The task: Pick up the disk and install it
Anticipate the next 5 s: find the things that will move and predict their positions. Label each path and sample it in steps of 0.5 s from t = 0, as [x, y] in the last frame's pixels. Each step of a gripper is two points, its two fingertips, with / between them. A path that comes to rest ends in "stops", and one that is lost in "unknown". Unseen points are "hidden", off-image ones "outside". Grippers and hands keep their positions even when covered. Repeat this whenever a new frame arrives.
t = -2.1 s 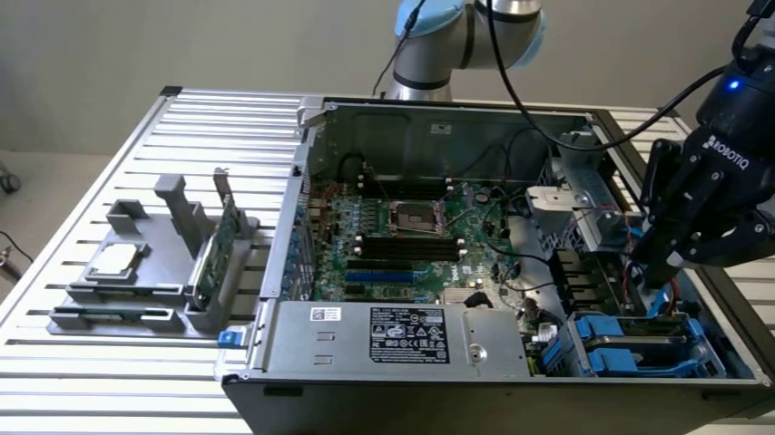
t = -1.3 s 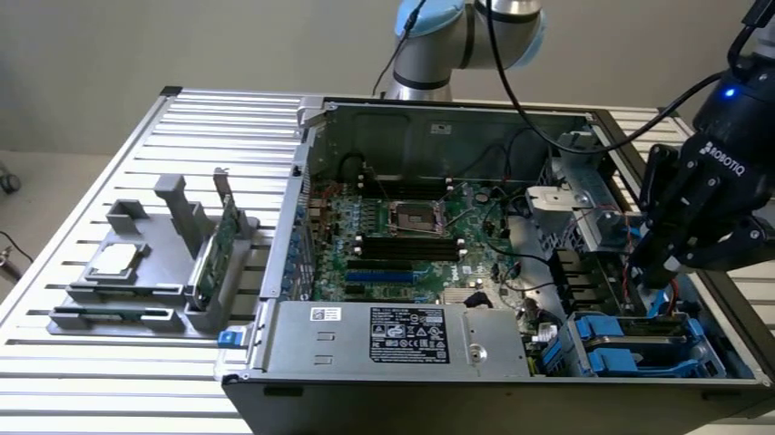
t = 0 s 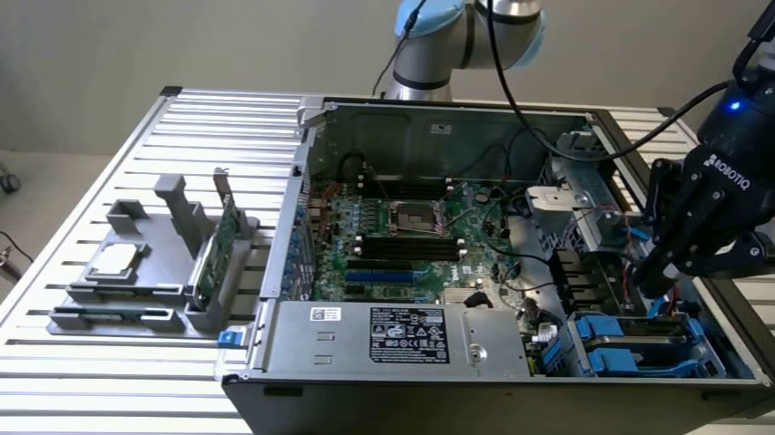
gripper: [647, 291]/[643, 286] [652, 303]/[648, 297] [652, 310]/[649, 304] [648, 311]/[644, 305] [645, 314]/[641, 308] [643, 316]/[639, 310] stops

